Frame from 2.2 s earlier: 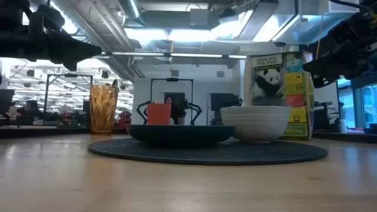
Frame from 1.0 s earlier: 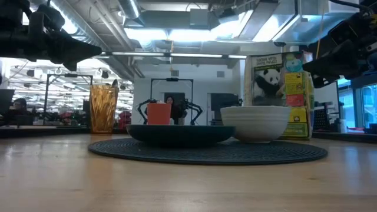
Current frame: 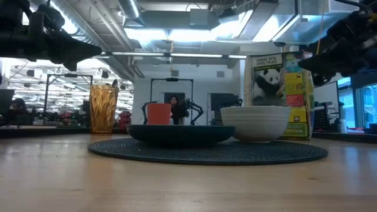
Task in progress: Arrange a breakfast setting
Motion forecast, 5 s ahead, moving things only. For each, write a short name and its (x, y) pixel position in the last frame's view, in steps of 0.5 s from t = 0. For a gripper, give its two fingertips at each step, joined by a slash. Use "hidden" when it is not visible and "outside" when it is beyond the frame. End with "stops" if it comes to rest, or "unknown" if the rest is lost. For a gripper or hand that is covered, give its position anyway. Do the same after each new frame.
robot's left gripper: (102, 51)/(102, 51) (102, 50)/(102, 50) (95, 11)/(95, 11) (107, 2)/(107, 2) outside (174, 6)/outside (178, 17)/(180, 4) (173, 28)/(177, 18) stops
robot's right gripper: (299, 66)/(299, 66) (289, 38)/(289, 39) (295, 6)/(295, 6) outside (304, 2)/(315, 9) (288, 25)/(300, 31) (276, 45)/(284, 53) (277, 59)/(283, 63) (282, 52)/(285, 57) (282, 47)/(287, 51) (283, 71)/(287, 72)

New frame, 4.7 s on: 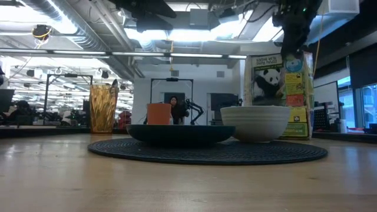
panda cereal box: (279, 96) (279, 93) (280, 77) (256, 14) (236, 6) (218, 19) (186, 47) (192, 42) (202, 47) (207, 59) (209, 65)
robot's left gripper: (173, 28)/(176, 17) (174, 26)/(177, 16) (173, 25)/(178, 17) (196, 19)/(204, 3) (211, 9)/outside (199, 15)/(199, 8) (151, 47)/(146, 45) (158, 41)/(152, 45) (170, 40)/(162, 47) (180, 48)/(174, 54) (181, 47)/(174, 53)
robot's right gripper: (281, 57)/(285, 60) (284, 78)/(286, 80) (282, 55)/(282, 55) outside outside outside outside outside outside stops

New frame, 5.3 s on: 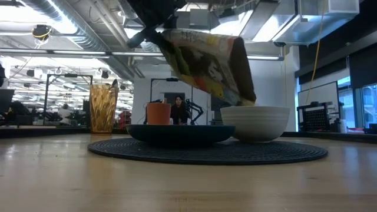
panda cereal box: (209, 66) (201, 68) (198, 64) (194, 59) (190, 49) (186, 38) (187, 39) (189, 32) (192, 68) (197, 57) (197, 41)
robot's left gripper: (180, 47)/(174, 53) (173, 54)/(167, 59) (170, 49)/(165, 54) (163, 54)/(157, 58) (154, 46)/(150, 48) (149, 44)/(145, 42) (165, 23)/(163, 18) (166, 7)/(166, 1) (173, 28)/(173, 23) (173, 23)/(172, 18) (170, 4)/(169, 2)
robot's right gripper: outside outside outside outside outside outside outside outside outside outside/(267, 9) (262, 24)/(265, 44)

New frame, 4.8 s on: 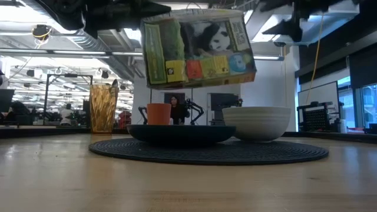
panda cereal box: (198, 49) (195, 28) (191, 7) (186, 3) (182, 1) (185, 2) (198, 6) (209, 8) (212, 9) (229, 25) (257, 51)
robot's left gripper: (172, 12)/(171, 9) outside outside outside outside outside outside outside outside outside (185, 17)/(187, 2)
robot's right gripper: (259, 13)/(261, 34) (269, 20)/(270, 41) (263, 2)/(260, 25) outside/(226, 6) outside outside outside outside outside outside (250, 13)/(250, 13)

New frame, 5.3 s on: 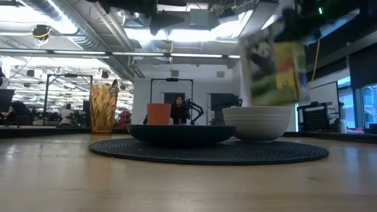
panda cereal box: (274, 67) (282, 81) (289, 96) stops
robot's left gripper: (185, 19)/(187, 5) (184, 24)/(187, 11) (185, 24)/(187, 9) (186, 23)/(188, 8) (179, 40)/(181, 26) (171, 54)/(178, 45) (176, 41)/(180, 29) (177, 33)/(180, 18) outside outside outside
robot's right gripper: (274, 42)/(274, 42) (287, 74)/(288, 74) (280, 60)/(291, 61) (279, 33)/(292, 34) outside/(281, 3) outside outside outside outside outside/(266, 3) outside/(266, 3)

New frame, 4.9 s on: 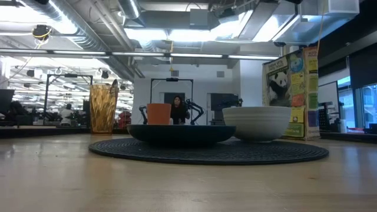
robot's left gripper: outside outside outside outside (159, 53)/(159, 53) (160, 95)/(159, 96) (150, 101)/(143, 103) (173, 52)/(168, 53) (196, 23)/(194, 18) (196, 25)/(194, 20) (194, 25)/(192, 20)
robot's right gripper: outside/(266, 3) outside/(266, 3) outside/(265, 3) outside/(264, 4) outside/(273, 10) (289, 15)/(292, 24) (312, 19)/(316, 27) outside outside outside outside

